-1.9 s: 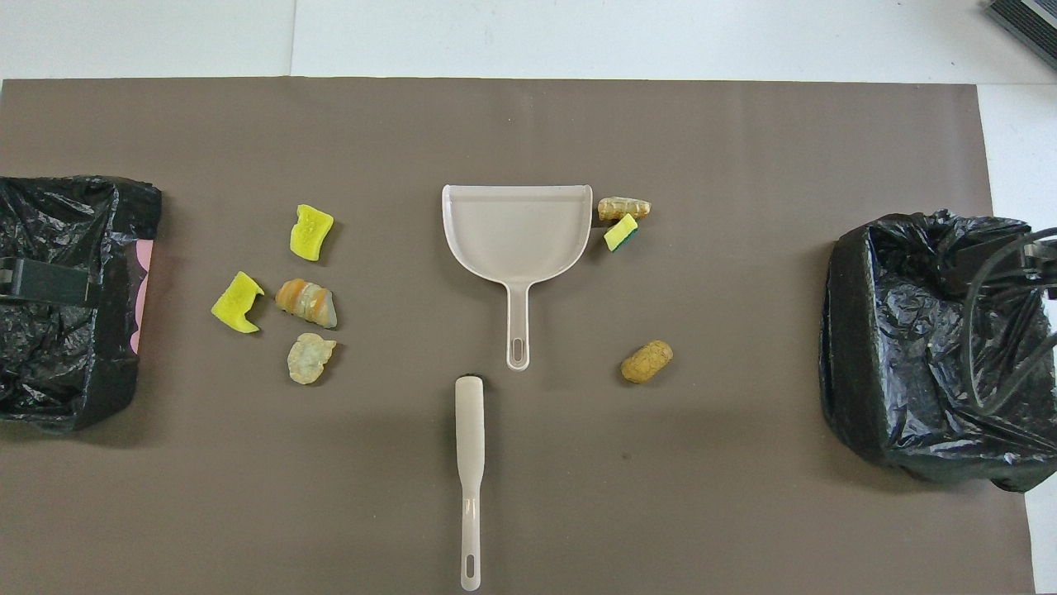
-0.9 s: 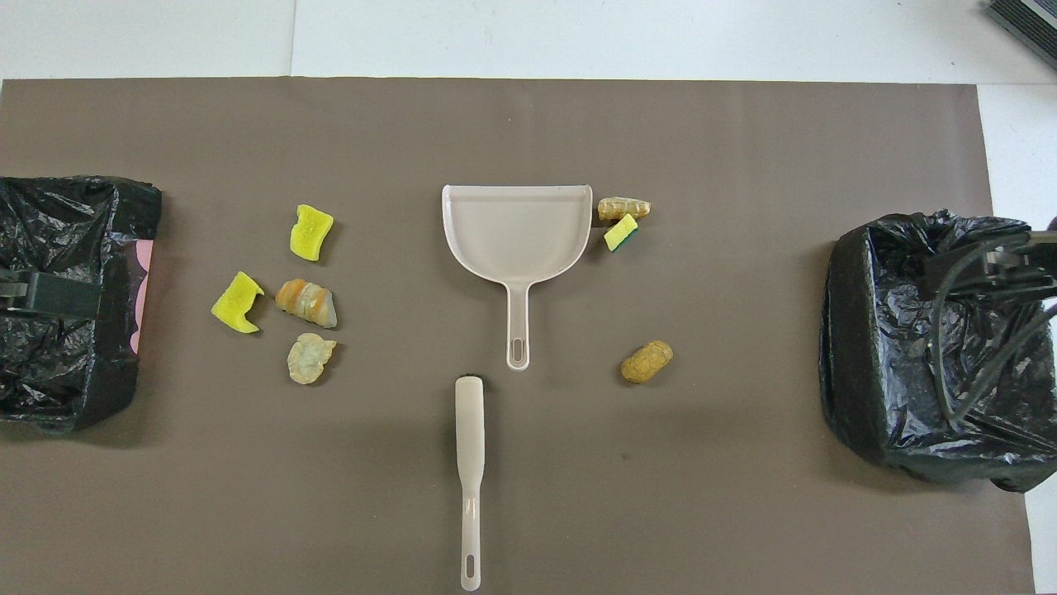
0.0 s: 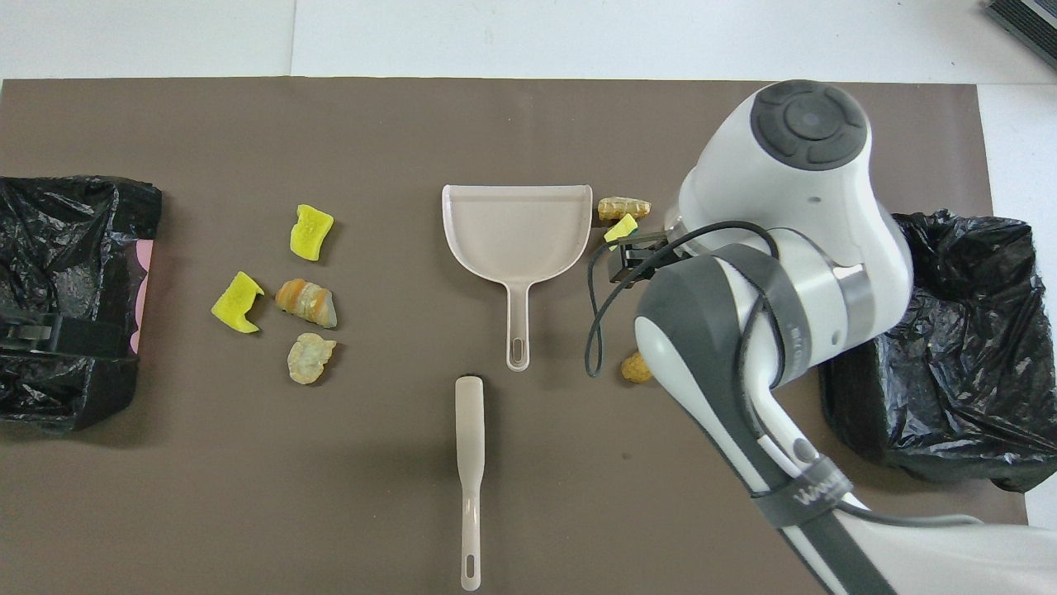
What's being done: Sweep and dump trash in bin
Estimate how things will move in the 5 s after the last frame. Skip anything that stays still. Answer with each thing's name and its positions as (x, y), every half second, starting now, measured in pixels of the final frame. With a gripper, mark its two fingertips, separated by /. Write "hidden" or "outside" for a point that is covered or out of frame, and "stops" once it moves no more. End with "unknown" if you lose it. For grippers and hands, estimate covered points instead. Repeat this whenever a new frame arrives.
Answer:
beige dustpan: (517, 251) (517, 251) (517, 251) (517, 251) (515, 250) (529, 234) (589, 210) (626, 204) (649, 228) (651, 264) (643, 278)
robot's left gripper: (118, 345)/(22, 339) (119, 345)/(23, 339) (120, 345)/(25, 339) (121, 345)/(26, 340) (121, 346)/(26, 340) (138, 360)/(44, 352) (262, 414)/(176, 405) (418, 453)/(343, 447) (486, 497)/(421, 494) (498, 509)/(434, 506) (480, 526)/(450, 525)
robot's right gripper: (699, 273)/(628, 279) (602, 295)/(538, 295) (573, 294)/(517, 293) (551, 301)/(497, 303) (531, 321)/(508, 322) (541, 310)/(520, 311) (623, 290)/(600, 293) (699, 272)/(679, 285) (747, 266)/(734, 285) (755, 283)/(748, 305) (749, 285)/(745, 307)

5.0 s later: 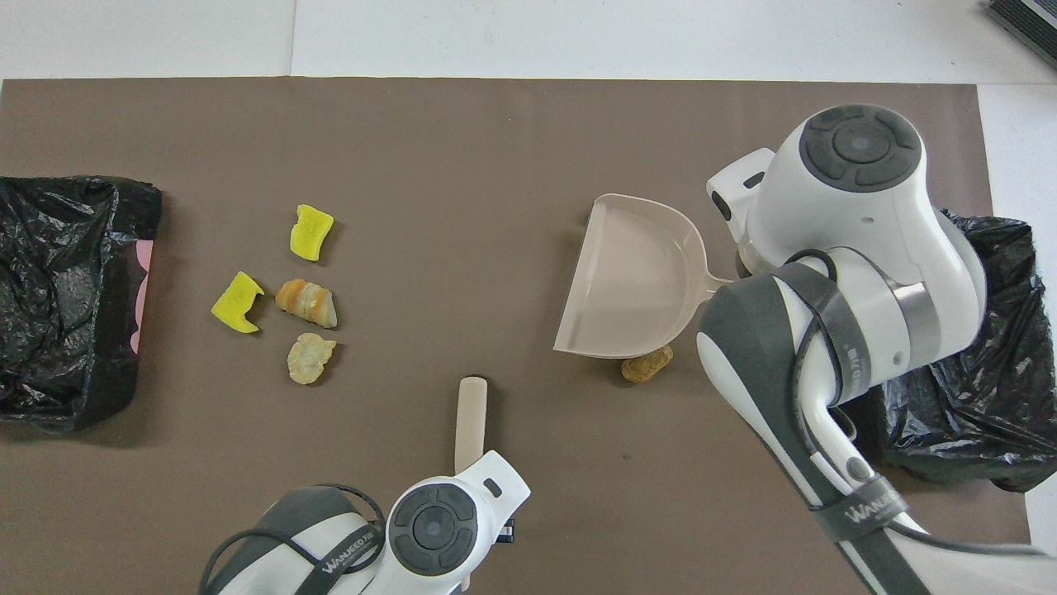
beige dustpan: (642, 279) (632, 281) (578, 287) (553, 296) (548, 301) (547, 301) (539, 303) (533, 304) stops
beige hand brush: (467, 476) (433, 458) (290, 382) (187, 336) (172, 336) (233, 361) (334, 373) (420, 385) (450, 365) (375, 311) (263, 271)
yellow sponge piece: (238, 302) (238, 302) (238, 302) (238, 302) (238, 302) (273, 301) (370, 308) (464, 294) (535, 294) stops
orange-striped bread piece: (307, 302) (307, 302) (307, 302) (307, 302) (307, 302) (323, 303) (405, 310) (457, 363) (493, 357) stops
pale bread chunk: (309, 357) (309, 357) (309, 357) (309, 357) (309, 357) (318, 357) (372, 348) (492, 278) stops
robot's left gripper: (476, 527)/(452, 526) (440, 509)/(420, 509) (288, 439)/(267, 439) (170, 386)/(149, 385) (174, 381)/(155, 380) (243, 411)/(224, 412) (348, 419)/(331, 419) (428, 432)/(411, 433) (465, 416)/(448, 416) (387, 365)/(368, 367) (248, 315)/(229, 313)
robot's right gripper: (749, 284)/(745, 307) (733, 285)/(730, 307) (674, 281)/(672, 303) (633, 289)/(632, 310) (633, 288)/(632, 308) (630, 290)/(630, 310) (626, 293)/(625, 313) (619, 295)/(618, 315) stops

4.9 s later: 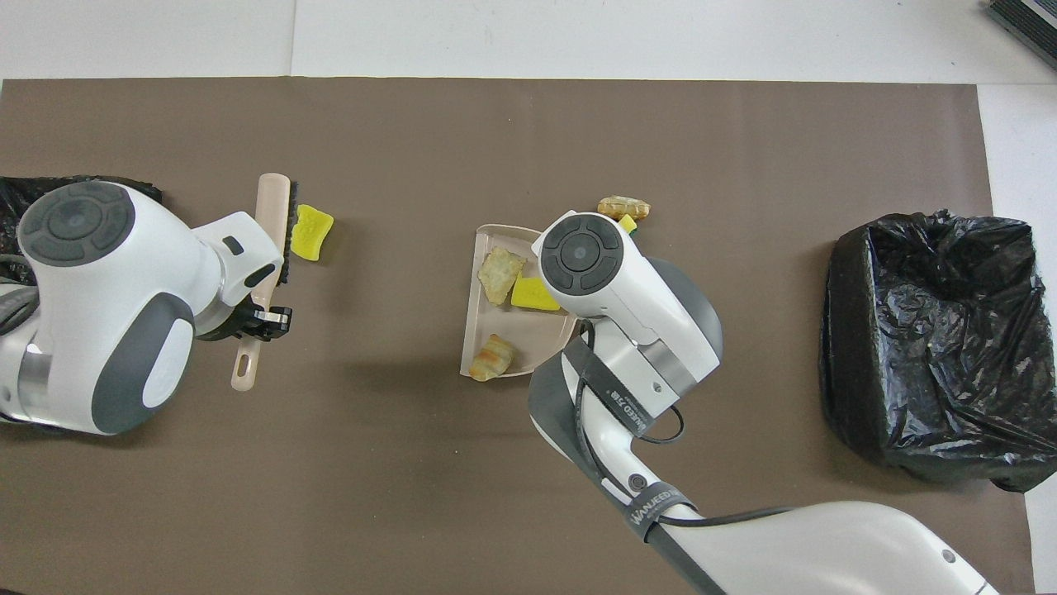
beige dustpan: (528, 304) (528, 304) (528, 304) (528, 304) (529, 304) (548, 291) (585, 274) (651, 270) (760, 283) (916, 311) (1021, 342)
beige hand brush: (263, 274) (266, 257) (320, 283) (424, 350) (475, 374) (473, 371) (445, 399) (470, 444) (506, 470) (501, 468) (493, 463)
yellow sponge piece: (535, 294) (535, 294) (535, 294) (538, 294) (545, 295) (562, 286) (599, 268) (665, 260) (772, 268) (922, 291) (1028, 322)
yellow sponge piece: (311, 231) (311, 231) (360, 263) (460, 321) (510, 333) (514, 320) (524, 295) (579, 287) (689, 300) (849, 323) (955, 351)
orange-striped bread piece: (491, 357) (491, 357) (491, 357) (505, 355) (532, 350) (537, 342) (552, 318) (614, 311) (728, 327) (889, 356) (1008, 387)
pale bread chunk: (500, 276) (500, 276) (500, 276) (504, 276) (515, 274) (526, 257) (554, 238) (616, 236) (718, 247) (867, 270) (977, 301)
robot's left gripper: (268, 332)/(248, 331) (237, 271)/(219, 268) (311, 322)/(294, 319) (438, 403)/(421, 402) (484, 426)/(466, 425) (486, 417)/(468, 417) (448, 457)/(427, 458) (488, 498)/(468, 501) (519, 523)/(500, 524) (511, 516)/(493, 517) (503, 507)/(486, 509)
robot's right gripper: (617, 295)/(616, 315) (617, 295)/(616, 315) (617, 295)/(616, 315) (617, 296)/(616, 316) (618, 297)/(617, 317) (629, 290)/(627, 310) (677, 268)/(675, 289) (753, 252)/(755, 274) (853, 249)/(858, 271) (1008, 261)/(1017, 284) outside

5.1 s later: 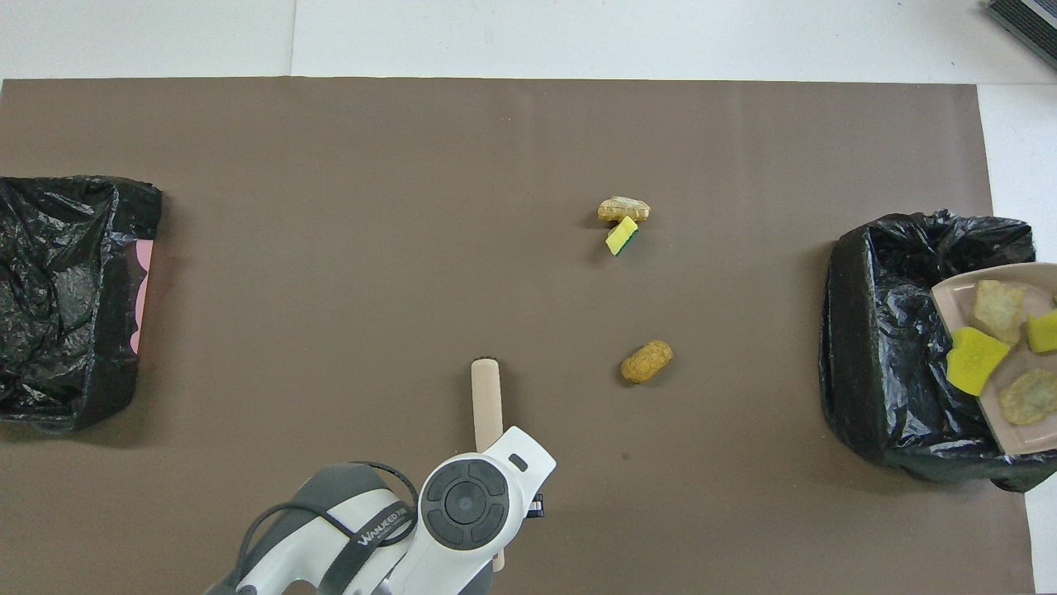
beige dustpan: (1041, 350) (1046, 353) (1051, 372) (1043, 373) (1050, 359) (1023, 350) (890, 280) (772, 223) (693, 199) (625, 203) (538, 204)
yellow sponge piece: (1049, 331) (1031, 326) (1041, 338) (985, 342) (985, 374) hidden (989, 382) stops
yellow sponge piece: (974, 359) (931, 353) (916, 344) (909, 350) (944, 377) (953, 383) stops
orange-striped bread piece: (1032, 395) (952, 363) (903, 341) (892, 350) (905, 377) (908, 384) (912, 388) hidden (915, 398) stops
pale bread chunk: (999, 309) (977, 309) (964, 314) (943, 317) (957, 333) (963, 337) (963, 337) hidden (963, 337) stops
robot's left gripper: (502, 508)/(484, 509) (514, 492)/(457, 495) (461, 415)/(395, 422) (331, 382)/(260, 383) (192, 355)/(110, 352) (132, 307)/(33, 301) (130, 320)/(32, 315) (116, 325)/(18, 318) stops
robot's right gripper: outside outside outside outside outside outside (1036, 291)/(1032, 317) (868, 278)/(853, 296) (747, 280)/(726, 289) (646, 287)/(624, 290) (550, 274)/(529, 276)

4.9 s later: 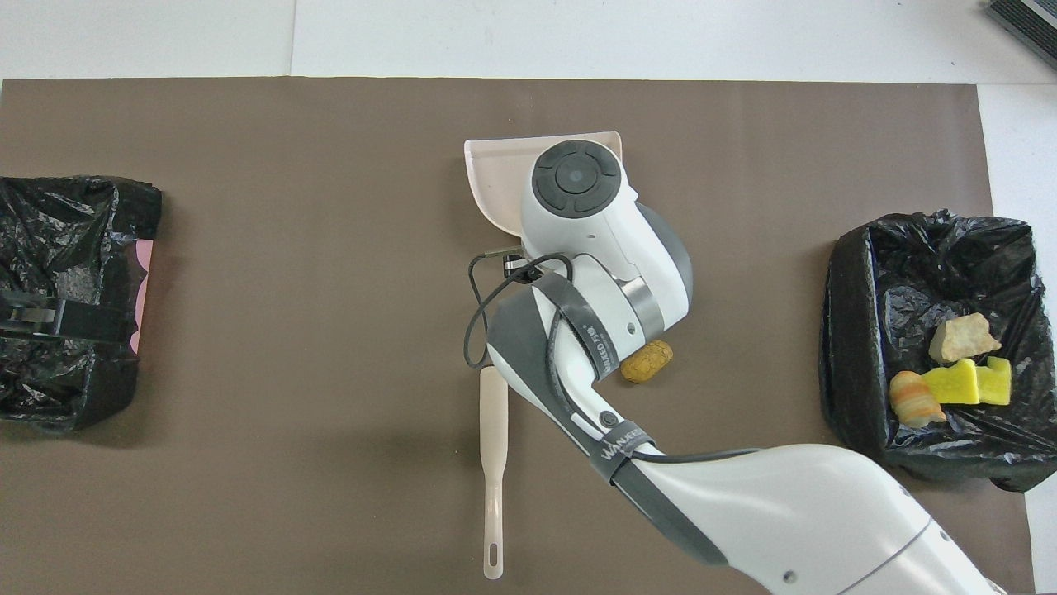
beige dustpan: (547, 202) (512, 214) (510, 224) (509, 230) (509, 230) (509, 230) (509, 230) (509, 230) (510, 229) (521, 226) (513, 220)
beige hand brush: (494, 466) (494, 466) (494, 466) (494, 466) (494, 466) (494, 466) (494, 466) (495, 466) (515, 461) (591, 440) (654, 422)
robot's left gripper: (116, 329)/(18, 322) (116, 329)/(18, 322) (116, 329)/(18, 321) (117, 345)/(20, 338) (124, 332)/(26, 324) (233, 245)/(145, 245) (385, 245)/(308, 246) (518, 292)/(453, 290) (548, 309)/(488, 304) (538, 307)/(494, 304) (507, 304)/(487, 300)
robot's right gripper: (566, 277)/(545, 279) (524, 288)/(504, 289) (527, 296)/(490, 295) (538, 323)/(476, 321) (517, 426)/(452, 421) (523, 494)/(460, 492) (526, 516)/(471, 512) (506, 521)/(484, 520) (522, 518)/(504, 516) (591, 519)/(571, 515) (666, 468)/(647, 462)

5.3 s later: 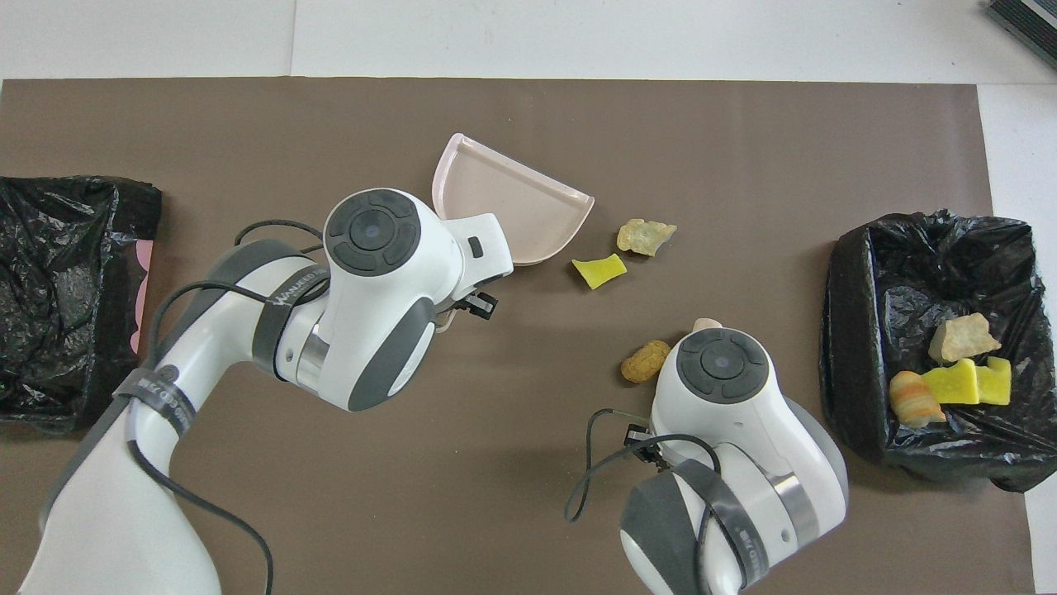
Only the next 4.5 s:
beige dustpan: (499, 215) (450, 270) (452, 318) (453, 338) (453, 342) (453, 338) (450, 328) stops
beige hand brush: (682, 413) (668, 385) (609, 364) (554, 355) (575, 350) (656, 334) (721, 301) (689, 291) (619, 302) (536, 325)
pale bread chunk: (646, 236) (646, 236) (646, 236) (646, 236) (646, 236) (646, 236) (646, 236) (628, 246) (574, 276) hidden
yellow-green sponge piece: (600, 269) (600, 269) (559, 268) (520, 266) (518, 269) (530, 274) (530, 274) (529, 275) (525, 276) (477, 284)
golden-brown nugget: (646, 360) (641, 358) (581, 355) (523, 381) (501, 396) (503, 388) (505, 369) stops
robot's left gripper: (461, 299)/(441, 289) (353, 317)/(344, 296) (356, 352)/(352, 329) (357, 372)/(354, 350) (357, 375)/(354, 354) (357, 378)/(353, 357) (359, 379)/(350, 359) stops
robot's right gripper: (682, 471)/(664, 464) (664, 437)/(647, 431) (623, 404)/(606, 403) (562, 417)/(546, 419) (560, 418)/(542, 420) (673, 388)/(654, 389) (752, 344)/(733, 347) (709, 328)/(693, 332) (647, 341)/(632, 347) (557, 365)/(542, 371)

